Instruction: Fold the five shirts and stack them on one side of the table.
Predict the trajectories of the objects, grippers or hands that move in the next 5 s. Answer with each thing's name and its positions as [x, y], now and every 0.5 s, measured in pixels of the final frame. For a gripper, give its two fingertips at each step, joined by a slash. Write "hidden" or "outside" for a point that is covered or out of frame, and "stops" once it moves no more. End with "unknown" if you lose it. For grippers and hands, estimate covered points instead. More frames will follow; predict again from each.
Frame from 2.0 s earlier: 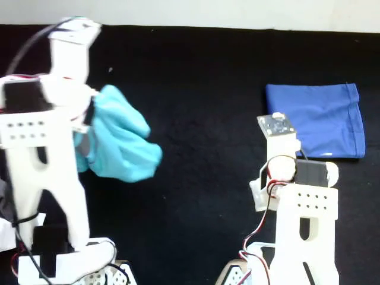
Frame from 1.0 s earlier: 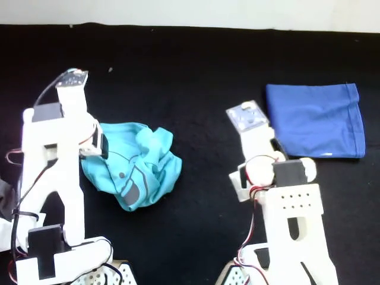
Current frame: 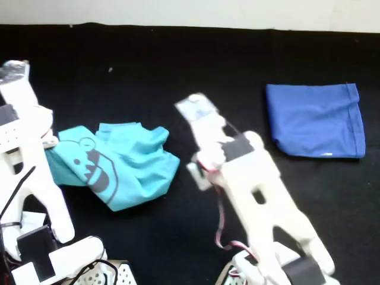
turquoise printed T-shirt: [110, 163] [97, 164] [97, 164] [115, 152] [151, 126] [170, 137] [169, 134] [169, 132] [168, 130] stops
left gripper: [45, 148]/[51, 146] [25, 150]/[31, 147] [27, 155]/[33, 153] [43, 153]/[49, 151] [74, 129]/[81, 129] [100, 146]/[106, 147] [97, 154]/[108, 155] [94, 163]/[109, 164] [91, 163]/[109, 164] [90, 154]/[106, 153] [84, 142]/[101, 141]
right gripper: [197, 172]/[210, 164] [154, 175]/[166, 166] [145, 176]/[152, 170] [179, 145]/[185, 141] [242, 96]/[249, 94] [258, 83]/[265, 81] [243, 91]/[252, 89] [227, 100]/[239, 97] [211, 118]/[224, 113] [193, 147]/[207, 140] [194, 140]/[208, 133]

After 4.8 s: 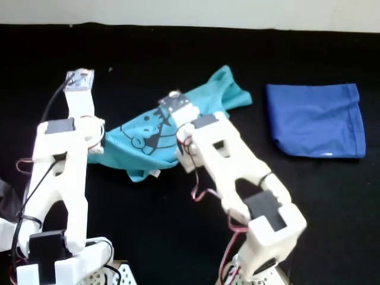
turquoise printed T-shirt: [169, 129] [166, 129] [166, 129] [167, 128] [170, 126] [178, 113] [186, 115] [191, 114] [196, 113] [197, 105] [191, 140]
left gripper: [87, 147]/[104, 145] [78, 142]/[95, 140] [60, 165]/[75, 161] [26, 182]/[38, 175] [34, 179]/[47, 173] [85, 169]/[101, 169] [137, 163]/[151, 166] [142, 161]/[152, 163] [147, 159]/[153, 160] [122, 136]/[128, 138] [103, 122]/[110, 124]
right gripper: [187, 159]/[201, 151] [194, 127]/[208, 121] [163, 155]/[175, 146] [143, 165]/[152, 156] [151, 128]/[157, 123] [191, 77]/[198, 74] [216, 74]/[223, 72] [221, 72]/[227, 71] [226, 71]/[232, 69] [241, 62]/[248, 60] [264, 40]/[282, 36]

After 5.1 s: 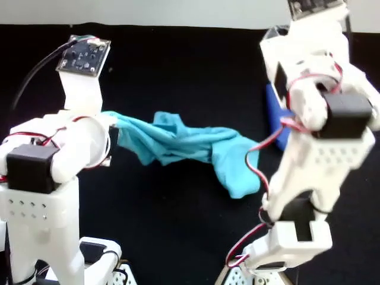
turquoise printed T-shirt: [189, 149] [188, 151] [178, 149] [167, 142] [167, 125] [178, 112] [179, 118] [168, 121] stops
left gripper: [100, 120]/[107, 122] [99, 127]/[105, 126] [74, 121]/[81, 119] [63, 115]/[69, 114] [60, 115]/[67, 113] [68, 119]/[76, 118] [79, 125]/[86, 124] [69, 117]/[77, 115] [68, 122]/[75, 120] stops
right gripper: [268, 35]/[289, 30] [221, 90]/[239, 84] [193, 154]/[208, 146] [194, 158]/[204, 152] [215, 115]/[221, 112] [239, 74]/[246, 72] [235, 67]/[242, 65] [215, 75]/[225, 73] [212, 84]/[228, 80] [197, 147]/[212, 141] [191, 164]/[206, 156]

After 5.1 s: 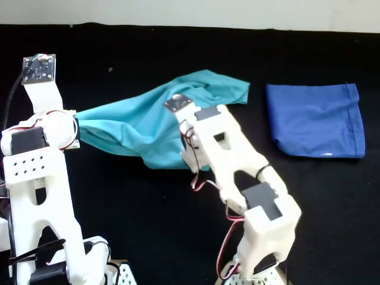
turquoise printed T-shirt: [167, 122] [166, 122] [171, 123] [181, 122] [186, 114] [193, 108] [213, 112] [202, 121] [198, 154] [189, 146] [182, 138]
left gripper: [68, 123]/[75, 121] [71, 132]/[78, 130] [83, 157]/[90, 156] [95, 163]/[102, 163] [90, 126]/[98, 126] [73, 101]/[83, 103] [72, 103]/[81, 105] [32, 116]/[50, 117] [18, 134]/[40, 134] [51, 111]/[64, 111] [75, 102]/[82, 102]
right gripper: [191, 164]/[205, 156] [200, 149]/[208, 145] [230, 134]/[237, 131] [259, 117]/[266, 115] [278, 78]/[287, 76] [307, 41]/[322, 38] [329, 31]/[354, 24] [349, 73]/[375, 65] [343, 80]/[370, 73] [284, 44]/[302, 39] [248, 45]/[256, 42]

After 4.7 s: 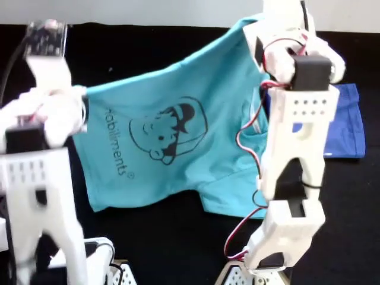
turquoise printed T-shirt: [183, 135] [181, 140] [180, 145] [179, 152] [182, 159] [182, 160] [182, 161] [182, 162] [181, 164] [176, 159] [166, 146]
left gripper: [70, 96]/[78, 97] [77, 105]/[85, 106] [85, 114]/[92, 115] [90, 130]/[97, 131] [88, 166]/[94, 168] [91, 178]/[97, 179] [93, 182]/[99, 184] [94, 170]/[100, 172] [95, 158]/[101, 160] [90, 143]/[96, 144] [75, 128]/[84, 128]
right gripper: [251, 31]/[260, 27] [245, 55]/[254, 52] [240, 79]/[248, 77] [238, 108]/[244, 106] [247, 154]/[253, 152] [252, 176]/[260, 173] [253, 186]/[262, 182] [245, 168]/[253, 165] [237, 151]/[244, 148] [230, 131]/[237, 128] [223, 109]/[233, 105]

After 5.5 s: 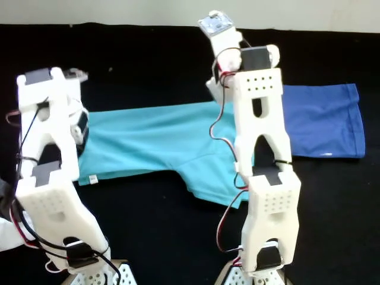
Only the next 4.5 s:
left gripper: [71, 153]/[84, 153] [81, 176]/[91, 176] [83, 178]/[91, 177] [84, 179]/[92, 178] stops
right gripper: [215, 91]/[229, 85] [208, 87]/[223, 80] [216, 115]/[228, 109] [224, 142]/[234, 138] [232, 170]/[239, 167] [244, 163]/[250, 160] [239, 163]/[246, 160] [205, 171]/[211, 168] [199, 168]/[205, 165] [206, 159]/[213, 156]

